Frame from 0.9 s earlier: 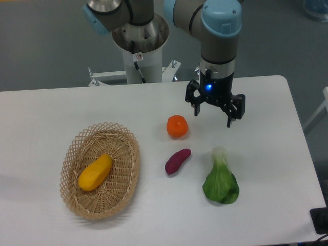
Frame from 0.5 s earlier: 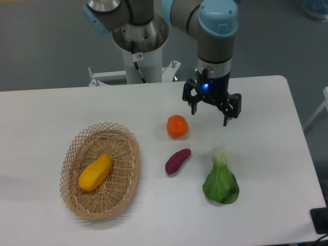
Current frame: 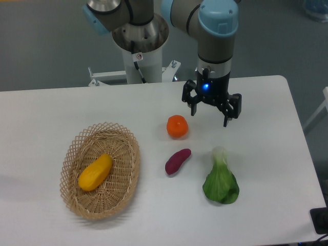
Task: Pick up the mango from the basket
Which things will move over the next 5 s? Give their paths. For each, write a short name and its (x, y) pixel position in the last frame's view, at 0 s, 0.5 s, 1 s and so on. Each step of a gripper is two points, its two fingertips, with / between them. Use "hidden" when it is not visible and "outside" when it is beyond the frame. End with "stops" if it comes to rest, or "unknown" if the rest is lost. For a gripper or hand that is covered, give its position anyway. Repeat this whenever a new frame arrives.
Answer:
gripper: (225, 124)/(196, 114) (212, 130)/(182, 121) (172, 152)/(143, 144) (127, 160)/(99, 149) (100, 170)/(75, 158) (101, 174)/(77, 162) (104, 178)/(80, 166) (104, 179)/(81, 167) (104, 180)/(83, 169) (102, 180)/(87, 172) (101, 181)/(87, 173)

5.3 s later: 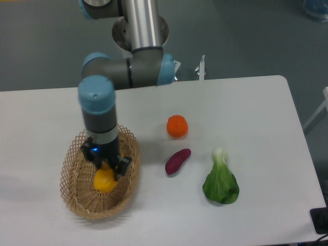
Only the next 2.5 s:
yellow mango: (108, 173) (151, 161) (198, 139) (215, 131) (222, 127) (228, 125)
gripper: (115, 179)/(100, 172) (163, 165)/(146, 159) (209, 140)/(192, 132) (238, 129)/(221, 122) stops

